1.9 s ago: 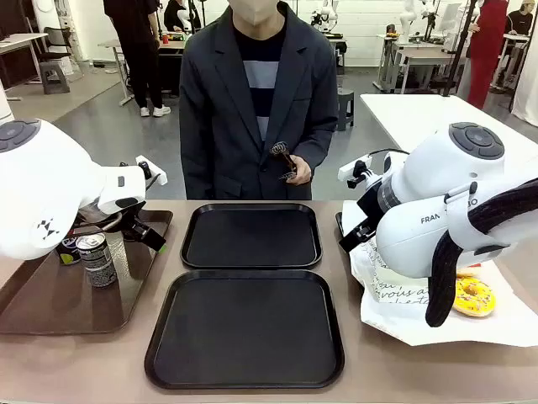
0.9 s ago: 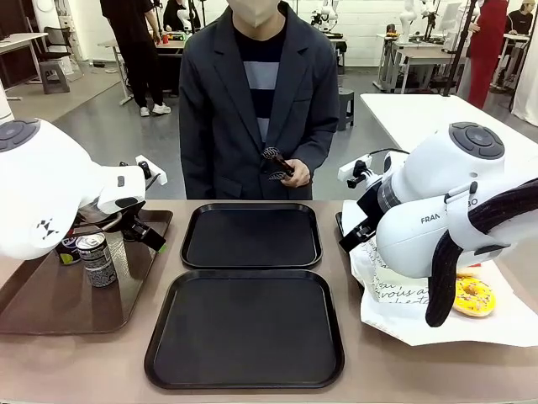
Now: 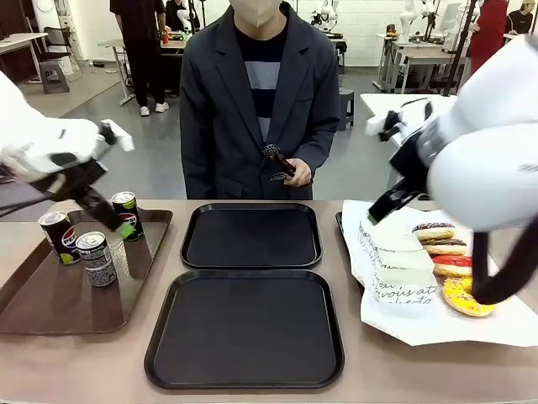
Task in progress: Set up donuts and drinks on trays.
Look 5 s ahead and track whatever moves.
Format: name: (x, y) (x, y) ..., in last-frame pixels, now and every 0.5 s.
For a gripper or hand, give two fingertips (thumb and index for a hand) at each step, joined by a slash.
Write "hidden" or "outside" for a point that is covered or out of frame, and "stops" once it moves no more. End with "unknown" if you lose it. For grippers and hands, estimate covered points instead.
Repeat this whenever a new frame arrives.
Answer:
chocolate donut with colorful sprinkles: (434, 233) (434, 233) (434, 233) (434, 233) (434, 233) (434, 233) (434, 233) (431, 232) (429, 199) (407, 165) (362, 152)
white paper box with script: (388, 235) (388, 235) (388, 235) (388, 235) (388, 235) (388, 235) (388, 235) (388, 235) (388, 235) (358, 219) (320, 206)
metal tongs: (282, 164) (281, 163) (282, 162) (286, 164) (290, 166) (363, 171) (461, 183) (476, 197) (461, 181) (424, 168) (378, 163)
hand on the left: outside outside outside outside outside outside outside (249, 182)/(254, 189) (324, 197)/(332, 204) (325, 194)/(331, 205) (305, 189)/(309, 202)
hand on the right: (287, 161)/(284, 180) (285, 160)/(282, 179) (288, 158)/(285, 180) (293, 161)/(292, 182) (298, 164)/(299, 184) (370, 164)/(378, 180) (461, 171)/(481, 183) (475, 192)/(483, 206) (469, 169)/(480, 183) (427, 166)/(430, 179) (381, 163)/(378, 176)
robot's left gripper: (124, 235)/(103, 215) (79, 254)/(62, 233) (74, 226)/(69, 232) (2, 167)/(22, 212) outside outside outside outside outside outside/(0, 213) (71, 174)/(34, 192)
robot's right gripper: (408, 202)/(376, 222) (477, 219)/(443, 246) (486, 233)/(455, 232) outside outside stops

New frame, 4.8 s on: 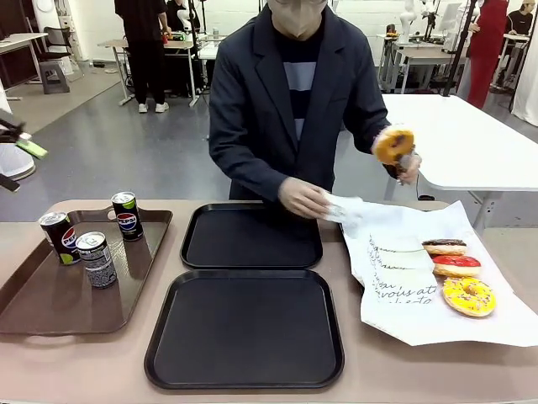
black Pepsi can: (97, 260) (97, 260) (97, 260) (97, 260) (97, 260) (97, 260) (96, 260) (94, 259) (84, 247) (69, 231) (102, 234)
chocolate donut with colorful sprinkles: (393, 145) (314, 163) (251, 178) (264, 220) (287, 301) (296, 339) stops
white paper box with script: (340, 210) (290, 202) (250, 195) (262, 234) (284, 314) (293, 347) stops
metal tongs: (401, 161) (344, 165) (297, 168) (301, 160) (311, 158) (311, 156) (302, 152) (291, 149) (301, 151) (339, 162) (441, 187)
hand on the left: (326, 192)/(330, 205) (273, 184)/(276, 197) (231, 179)/(232, 191) (241, 216)/(239, 233) (262, 291)/(256, 317) (257, 269)/(247, 288) (234, 185)/(225, 190) outside outside outside (220, 199)/(214, 205)
hand on the right: (402, 163)/(399, 178) (349, 163)/(346, 175) (306, 162)/(305, 173) (306, 160)/(307, 177) (310, 159)/(306, 178) (310, 157)/(305, 177) (303, 158)/(296, 176) (294, 160)/(285, 174) (303, 159)/(296, 176) (340, 162)/(343, 183) (440, 176)/(456, 193)
robot's left gripper: (44, 158)/(20, 189) (85, 216)/(40, 217) (99, 244)/(56, 239) (97, 243)/(54, 238) (114, 248)/(74, 243) (115, 249)/(73, 244) (102, 252)/(90, 252) (98, 253)/(95, 253) (103, 231)/(75, 230) (88, 221)/(57, 219) (98, 222)/(69, 220)

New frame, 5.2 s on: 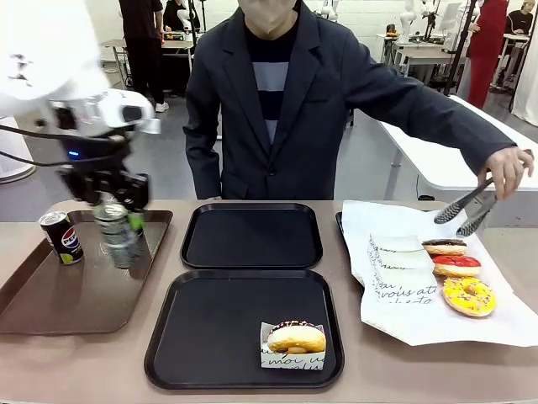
black Pepsi can: (117, 234) (184, 267) (213, 290) (213, 302) stops
dark chocolate donut: (444, 248) (444, 248) (440, 232) (416, 173) (399, 163) (367, 146) (292, 155) (255, 171) (259, 192) (273, 212) (286, 232)
white paper box with script: (397, 250) (397, 250) (397, 250) (397, 250) (391, 247) (299, 203) (265, 196) (251, 192) (259, 202) (274, 221) (288, 240)
metal tongs: (483, 198) (491, 215) (477, 205) (414, 178) (395, 174) (377, 164) (328, 165) (301, 168) (303, 167) (312, 161) (322, 155)
hand on the left: (220, 199)/(214, 205) (228, 198)/(219, 203) outside (351, 206)/(349, 221) (372, 231)/(374, 249) (288, 186)/(287, 203) (251, 179)/(250, 194) (235, 175)/(236, 187) (243, 184)/(244, 197) (257, 203)/(256, 218) (271, 221)/(269, 238)
hand on the right: (481, 182)/(500, 198) (490, 202)/(500, 221) (482, 188)/(497, 200) (403, 178)/(411, 189) (390, 179)/(392, 189) (383, 166)/(377, 181) (335, 163)/(332, 175) (309, 163)/(305, 173) (306, 162)/(303, 173) (311, 160)/(307, 174) (315, 158)/(312, 176)
robot's left gripper: (132, 226)/(104, 221) (204, 265)/(180, 253) (230, 288)/(208, 275) (230, 300)/(209, 287) (236, 294)/(207, 273) (205, 256)/(171, 230) (139, 231)/(97, 211) (142, 234)/(100, 212) (136, 227)/(94, 211) (47, 207)/(7, 204) (58, 214)/(19, 206)

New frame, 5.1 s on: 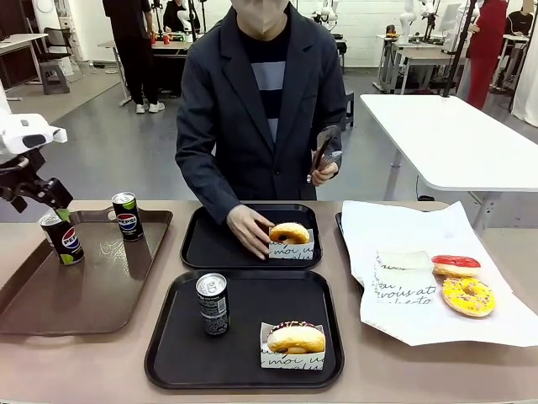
black Pepsi can: (61, 238) (61, 238) (61, 238) (61, 238) (61, 238) (61, 238) (61, 238) (59, 235) (49, 220) (38, 205) (63, 196)
red glazed donut: (456, 267) (456, 267) (456, 267) (456, 267) (456, 267) (456, 267) (456, 267) (451, 260) (433, 227) (415, 194) (402, 178)
metal tongs: (324, 154) (314, 153) (303, 152) (319, 153) (352, 156) (415, 170) (490, 213) (490, 236) (454, 216) (417, 197) (396, 187)
hand on the left: (274, 225)/(272, 242) outside outside outside outside outside outside outside outside (238, 182)/(235, 192) (288, 202)/(284, 215)
hand on the right: (316, 157)/(313, 176) (309, 160)/(303, 175) (301, 162)/(293, 175) (318, 162)/(312, 176) (350, 162)/(350, 179) (414, 166)/(431, 185) (487, 197)/(508, 217) (494, 216)/(508, 238) (452, 204)/(463, 221) (409, 191)/(418, 203) (389, 182)/(392, 195)
robot's left gripper: (64, 217)/(26, 209) (74, 220)/(35, 214) (75, 220)/(36, 214) (75, 223)/(35, 219) (77, 226)/(37, 223) (78, 226)/(38, 227) (72, 236)/(45, 237) (75, 232)/(52, 233) (74, 232)/(50, 232) (58, 199)/(30, 199) (54, 197)/(26, 197)

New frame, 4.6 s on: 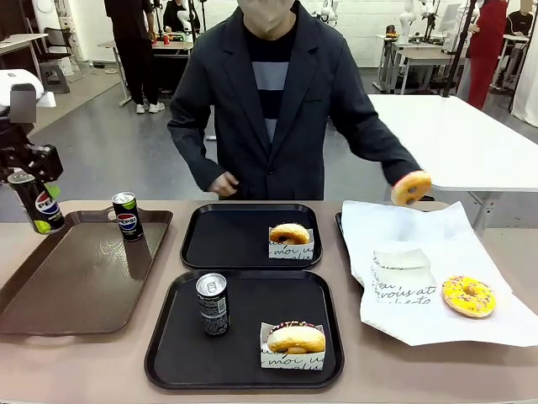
black Pepsi can: (36, 202) (70, 194) (104, 187) (114, 201) (118, 218) (121, 221) (123, 225) (123, 227) (84, 231) (54, 234) (102, 223)
red glazed donut: (411, 188) (400, 175) (389, 163) (348, 151) (306, 146) (293, 173) (281, 199) (278, 237) (298, 286) stops
white paper box with script: (401, 265) (396, 261) (392, 257) (308, 223) (229, 193) (245, 209) (261, 226) (280, 253) (297, 297) stops
metal tongs: (409, 193) (393, 185) (376, 178) (349, 169) (326, 161) (323, 156) (321, 151) (325, 146) (337, 144) (323, 143) (307, 143)
hand on the left: (238, 182)/(235, 192) (300, 207)/(297, 221) (362, 232)/(359, 249) (295, 204)/(290, 215) (218, 173)/(212, 180) (229, 190)/(227, 200) (241, 206)/(242, 220) (256, 233)/(261, 251) (261, 251)/(263, 267) (241, 211)/(238, 223) outside
hand on the right: (401, 189)/(409, 199) (386, 181)/(388, 193) (370, 172)/(367, 187) (350, 165)/(345, 181) (332, 160)/(328, 176) (329, 158)/(325, 174) (325, 156)/(321, 171) (324, 152)/(322, 168) (327, 147)/(331, 165) (317, 149)/(318, 166) (304, 151)/(303, 166)
robot's left gripper: (54, 195)/(25, 195) (60, 195)/(32, 195) (118, 178)/(93, 177) (163, 202)/(141, 199) (103, 217)/(81, 215) (62, 228)/(40, 227) (101, 221)/(79, 219) (145, 222)/(123, 220) (80, 228)/(58, 223) (65, 226)/(43, 222) (121, 218)/(100, 212)

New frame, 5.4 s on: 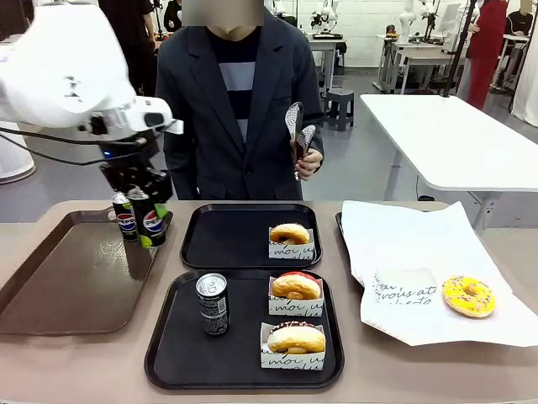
black Pepsi can: (146, 218) (179, 226) (110, 227) (69, 228) (62, 229) (62, 229) (77, 223) (113, 220) (154, 219) (194, 217) (147, 221)
dark chocolate donut: (289, 237) (289, 237) (291, 239) (292, 249) (290, 263) stops
yellow sprinkled donut: (469, 296) (469, 296) (469, 296) (469, 296) (469, 296) (469, 296) (472, 302) (412, 265) (337, 218) (262, 171) (285, 213)
white paper box with script: (291, 243) (291, 243) (291, 244) (286, 245) (279, 247) stops
white paper box with script: (405, 286) (405, 286) (405, 286) (398, 268) (385, 238) (279, 191) (255, 178) (258, 178) (261, 180) (265, 182) (287, 221)
metal tongs: (299, 141) (322, 142) (351, 143) (367, 149) (372, 157) (429, 224) (451, 255) (413, 228) (361, 190) (309, 151) (364, 128)
hand on the left: outside (254, 154)/(263, 166) (344, 218)/(343, 229) (384, 245)/(378, 255) (374, 236)/(369, 245) (268, 179)/(263, 192) (244, 163)/(240, 178) (244, 164)/(243, 178) (245, 166)/(247, 179) (246, 168)/(251, 181) (270, 209)/(273, 222)
hand on the right: (298, 149)/(298, 163) (315, 146)/(319, 163) (339, 147)/(344, 163) (355, 151)/(358, 167) (365, 158)/(366, 174) (405, 205)/(418, 214) (425, 229)/(442, 240) (399, 209)/(410, 221) (364, 179)/(367, 190) (328, 149)/(324, 160) (351, 137)/(353, 151)
robot's left gripper: (159, 215)/(138, 209) (199, 225)/(179, 218) (136, 217)/(115, 209) (73, 221)/(52, 214) (78, 224)/(58, 216) (78, 224)/(58, 216) (85, 222)/(65, 214) (169, 200)/(149, 192) (199, 207)/(180, 200) (208, 215)/(189, 209) (164, 218)/(146, 211)

